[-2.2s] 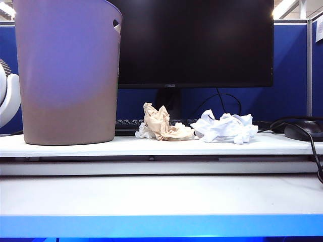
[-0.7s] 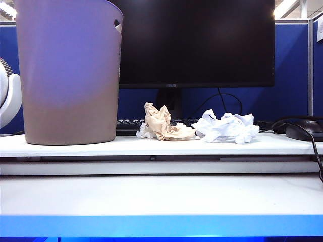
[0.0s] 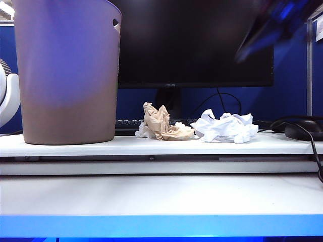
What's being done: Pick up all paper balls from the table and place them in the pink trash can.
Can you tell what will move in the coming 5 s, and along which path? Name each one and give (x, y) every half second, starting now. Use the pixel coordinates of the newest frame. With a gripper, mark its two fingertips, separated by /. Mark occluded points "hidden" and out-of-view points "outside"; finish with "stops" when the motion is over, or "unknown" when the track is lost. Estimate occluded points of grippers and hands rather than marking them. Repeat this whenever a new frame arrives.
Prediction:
large white paper ball: (228, 129) (228, 129) (225, 129) (222, 128) (216, 127) (206, 103) (188, 47) hidden hidden hidden hidden
robot's left gripper: outside outside (136, 8)/(137, 6) (134, 12)/(135, 11) (132, 17)/(133, 15) (129, 23)/(131, 21) (137, 42)/(140, 39) (122, 27)/(124, 25) (113, 35)/(115, 32) (125, 46)/(128, 44) (174, 97)/(192, 89)
robot's right gripper: (242, 52)/(243, 52) (220, 105)/(254, 114) (214, 109)/(246, 118) (217, 133)/(251, 138) (225, 135)/(239, 136) (221, 128)/(222, 128) (198, 47)/(199, 47) outside outside outside outside

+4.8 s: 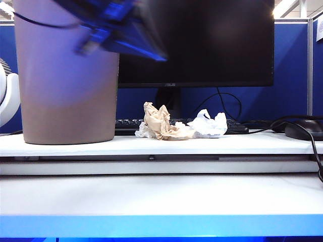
tan paper ball: (167, 125) (167, 125) (168, 125) (178, 104) (207, 30) (131, 4) hidden hidden hidden hidden hidden
medium white paper ball: (207, 125) (207, 125) (207, 125) (210, 125) (224, 126) (225, 126) (225, 126) (225, 126) (225, 126) (222, 127) (205, 45)
small white paper ball: (184, 131) (184, 131) (184, 131) (190, 131) (198, 131) (198, 131) (198, 131) (198, 131) (198, 131) (191, 131) (191, 131)
robot's left gripper: (166, 58)/(169, 56) (157, 130)/(189, 123) (147, 133)/(179, 128) (180, 118)/(181, 118) (196, 13)/(197, 12) outside outside outside outside outside outside
robot's right gripper: outside outside (263, 8)/(282, 17) (261, 6)/(281, 16) (270, 4)/(290, 12) outside outside (206, 53)/(231, 62) (209, 125)/(236, 124) (220, 128)/(229, 128) (210, 55)/(210, 55)

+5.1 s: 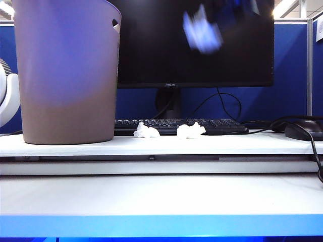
robot's left gripper: outside outside outside outside (196, 107)/(210, 104) (185, 115)/(216, 113) (185, 122)/(206, 123) (196, 123)/(197, 123) (190, 116)/(209, 115) (190, 129)/(209, 129) (199, 132)/(201, 132)
robot's right gripper: (200, 24)/(200, 24) outside outside outside outside outside outside outside outside stops

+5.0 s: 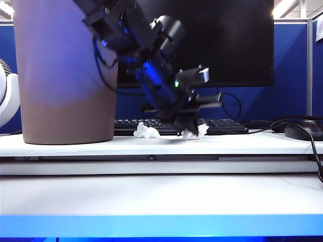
small white paper ball: (195, 132) (204, 24) hidden hidden hidden hidden hidden hidden hidden hidden hidden
small white paper ball: (146, 131) (146, 131) (146, 131) (146, 131) (146, 131) (146, 131) (145, 131) (140, 132) (145, 57) hidden hidden
robot's left gripper: (199, 131)/(201, 131) outside outside outside outside outside outside outside outside outside outside
robot's right gripper: outside outside outside outside (158, 71)/(175, 85) (141, 111)/(159, 118) (132, 124)/(150, 129) (139, 134)/(140, 134) (151, 52)/(151, 52) outside outside

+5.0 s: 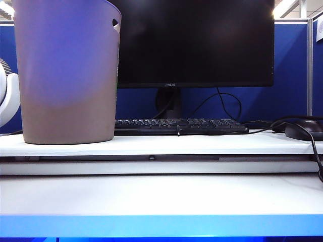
robot's right gripper: outside outside outside outside outside (283, 1)/(283, 2) (283, 4)/(284, 4) stops

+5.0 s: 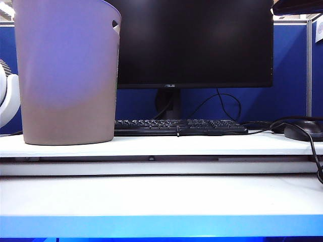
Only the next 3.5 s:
robot's right gripper: (283, 4)/(284, 4) (283, 4)/(284, 4) (283, 4)/(284, 4) outside outside outside outside outside

